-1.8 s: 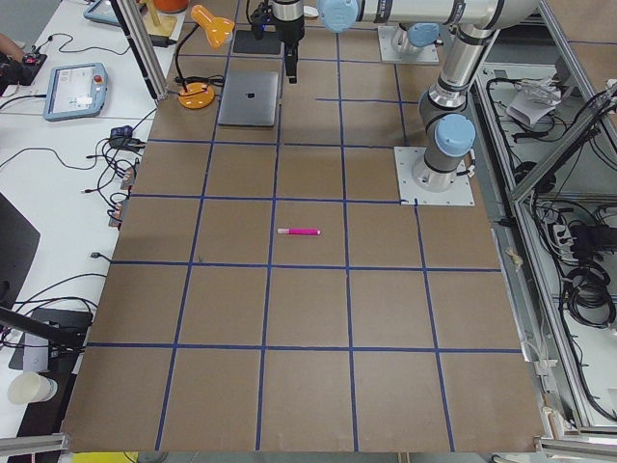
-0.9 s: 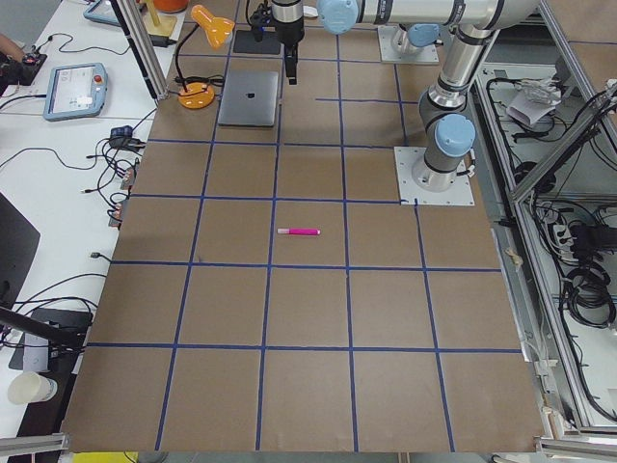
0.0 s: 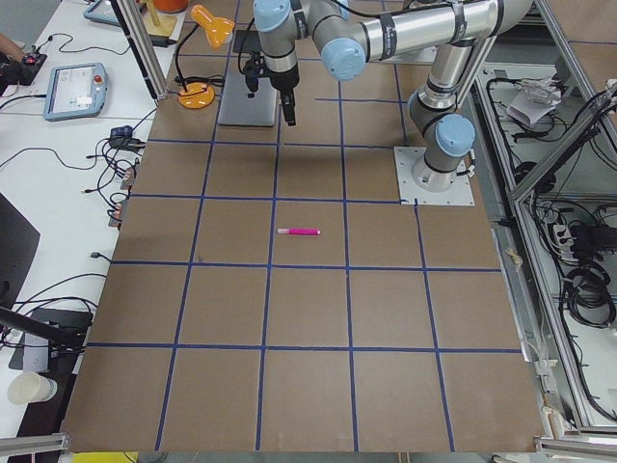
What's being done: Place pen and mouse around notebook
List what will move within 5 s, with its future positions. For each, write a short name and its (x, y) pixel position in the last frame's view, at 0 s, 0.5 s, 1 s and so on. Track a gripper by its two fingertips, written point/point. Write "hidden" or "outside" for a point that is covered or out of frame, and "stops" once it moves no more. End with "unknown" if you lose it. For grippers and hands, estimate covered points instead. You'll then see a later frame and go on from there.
pink pen: (299, 231) (299, 231) (299, 231) (299, 231) (299, 231) (296, 229) (290, 222) (284, 216) (276, 172) (273, 138) (280, 123)
white computer mouse: hidden hidden (307, 12) (307, 12) (307, 12) (307, 12) (307, 12) (307, 12) (307, 12) (302, 10) (289, 7)
robot's left gripper: (292, 126)/(290, 103) (288, 172)/(288, 148) (293, 219)/(295, 195) (300, 235)/(303, 211) (300, 240)/(302, 218) (301, 238)/(302, 224) (301, 234)/(301, 230) (288, 221)/(287, 217) (276, 172)/(275, 169) (276, 137)/(274, 134) (282, 119)/(278, 117)
robot's right gripper: outside outside outside outside outside outside (298, 4)/outside (302, 15)/(305, 4) (304, 18)/(308, 7) (305, 19)/(307, 11) (299, 10)/(301, 2)

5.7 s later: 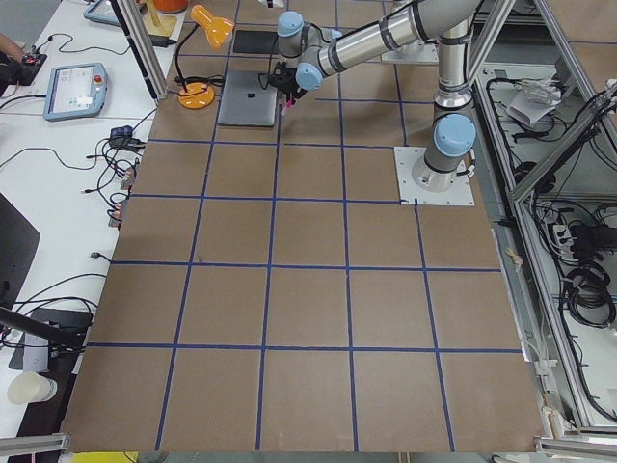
white computer mouse: (272, 2) (255, 25) (253, 36) (258, 41) stops
robot's left gripper: (295, 104)/(291, 103) (298, 101)/(294, 100) (299, 100)/(295, 99) (300, 101)/(296, 100) (300, 101)/(296, 100) (301, 101)/(296, 100) (301, 100)/(285, 92) (286, 108)/(275, 92) (277, 103)/(274, 85) (289, 94)/(287, 74) (302, 90)/(300, 71)
robot's right gripper: (261, 17)/(261, 10) (248, 38)/(248, 31) (254, 45)/(254, 38) (258, 47)/(259, 40) (254, 46)/(257, 35) (249, 32)/(250, 20) outside outside stops

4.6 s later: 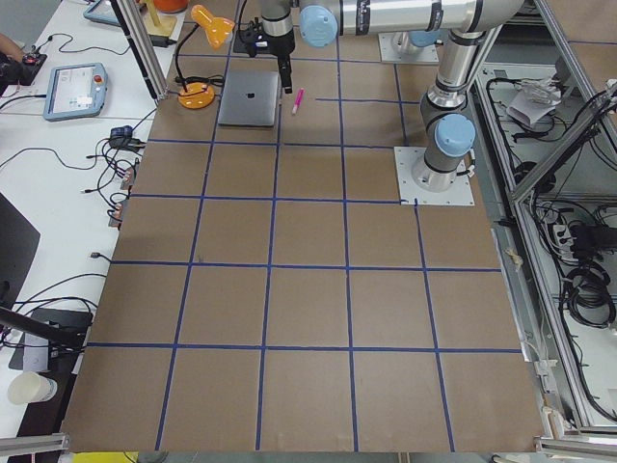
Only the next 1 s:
robot's left gripper: (291, 92)/(289, 73) (304, 91)/(302, 71) (311, 96)/(308, 76)

